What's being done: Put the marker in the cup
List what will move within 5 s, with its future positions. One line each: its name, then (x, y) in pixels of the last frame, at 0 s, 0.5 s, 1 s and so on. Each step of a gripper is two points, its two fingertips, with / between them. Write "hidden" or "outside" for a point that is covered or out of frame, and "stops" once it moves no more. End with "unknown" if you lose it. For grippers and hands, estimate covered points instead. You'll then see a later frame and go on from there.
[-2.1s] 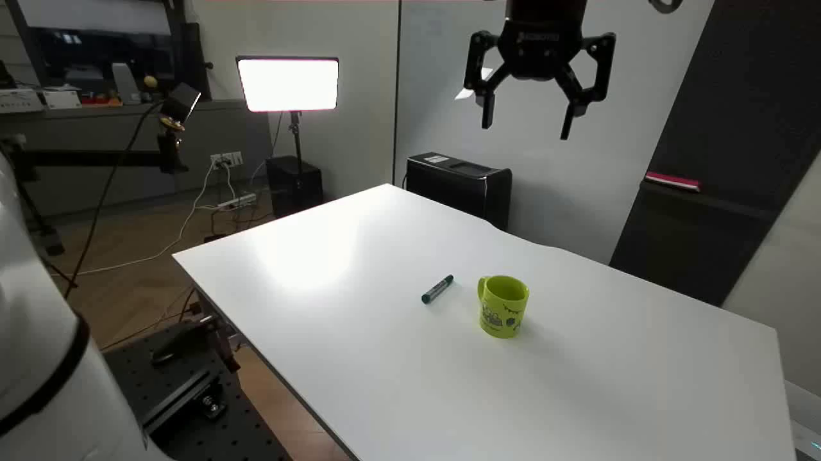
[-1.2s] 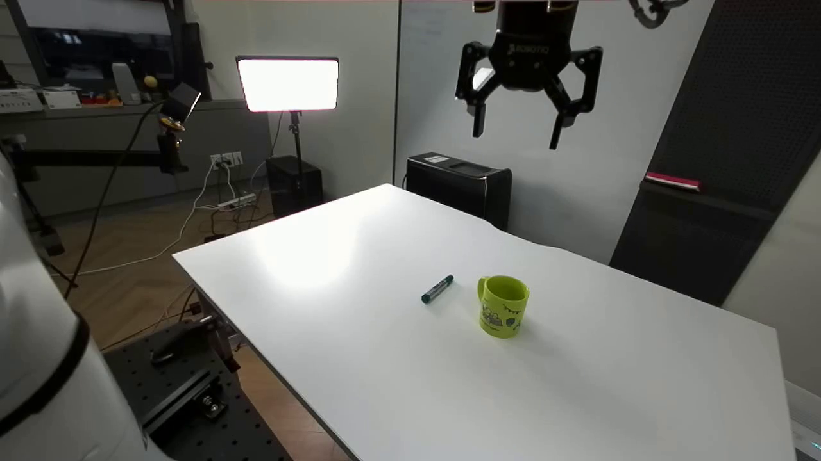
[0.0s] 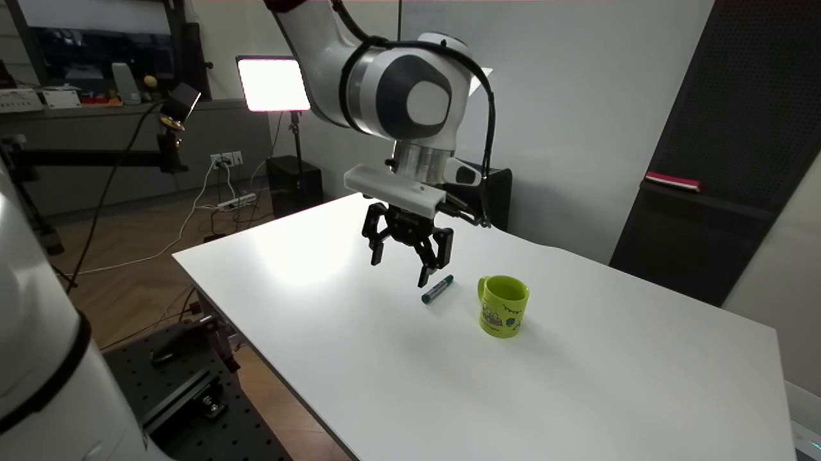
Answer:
green marker: (437, 289) (437, 289) (437, 289) (437, 289) (437, 289) (437, 289) (439, 290) (442, 292) (455, 293) (451, 282) (456, 271)
gripper: (422, 283)/(379, 264) (425, 274)/(389, 257) (442, 274)/(408, 258) (443, 275)/(410, 259) (445, 279)/(411, 264) (451, 295)/(417, 282) (453, 298)/(423, 287) (449, 297)/(436, 292) (458, 297)/(450, 294) (453, 289)/(445, 286) (457, 277)/(450, 273)

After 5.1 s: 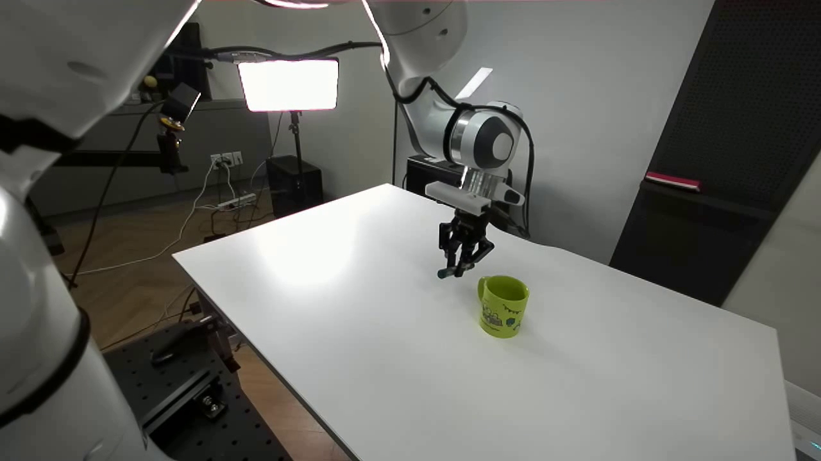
green marker: (457, 269) (462, 257) (471, 247) (487, 251) (494, 267) (486, 278) (480, 284) (484, 283) (492, 277) stops
gripper: (458, 276)/(451, 272) (464, 262)/(457, 257) (468, 253)/(462, 247) (490, 258)/(485, 251) (492, 275)/(488, 267) (483, 285)/(481, 276) (470, 293)/(468, 284) (476, 292)/(473, 284) (485, 282)/(483, 274) (487, 278)/(486, 270) (480, 275)/(481, 266)

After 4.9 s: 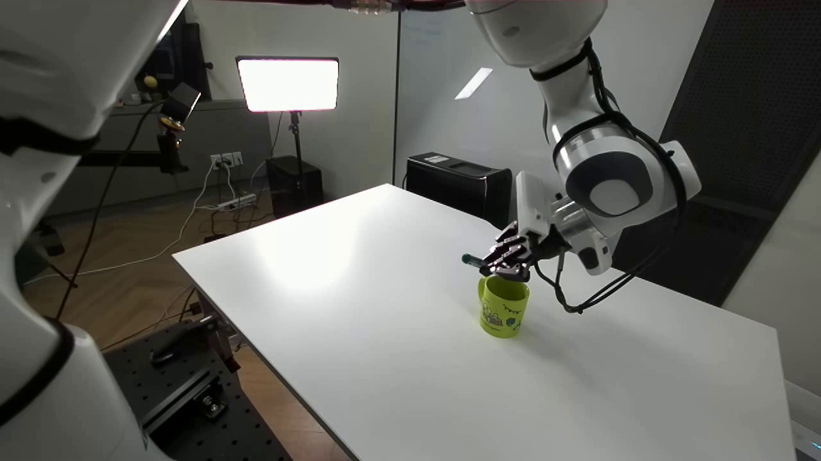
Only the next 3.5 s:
green marker: (495, 269) (491, 275) (495, 279) (498, 286) (501, 299) stops
gripper: (483, 274)/(484, 266) (478, 280)/(480, 271) (484, 281)/(486, 273) (488, 286)/(492, 270) (487, 297)/(490, 264) (473, 289)/(464, 258) (466, 265)/(446, 240) (464, 252)/(436, 235)

